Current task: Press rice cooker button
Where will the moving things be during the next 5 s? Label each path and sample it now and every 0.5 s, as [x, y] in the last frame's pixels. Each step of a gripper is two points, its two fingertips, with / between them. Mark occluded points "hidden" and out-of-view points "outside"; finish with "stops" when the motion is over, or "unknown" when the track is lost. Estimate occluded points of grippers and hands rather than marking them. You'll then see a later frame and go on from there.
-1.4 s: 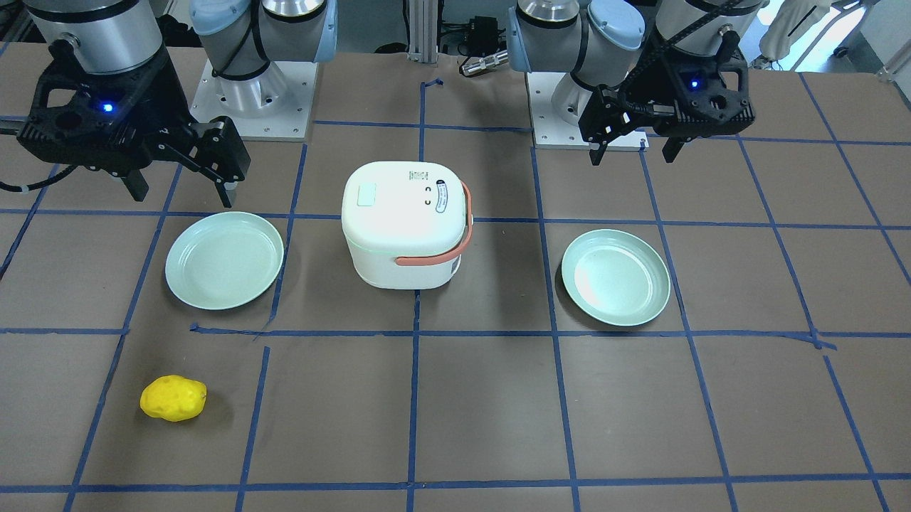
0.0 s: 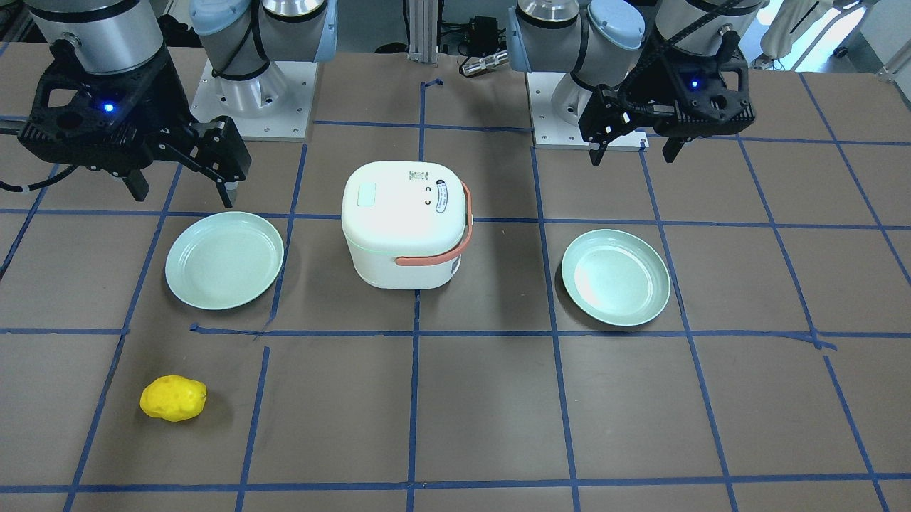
robot's right gripper: [227, 202]/[146, 195] [237, 202]/[161, 196] [287, 197]/[263, 195] [328, 187]/[328, 187] [348, 185]/[347, 185] [360, 192]/[360, 192] [362, 196]/[361, 196] [366, 200]/[351, 198] [338, 204]/[273, 196] [263, 199]/[187, 196] [249, 197]/[172, 195]

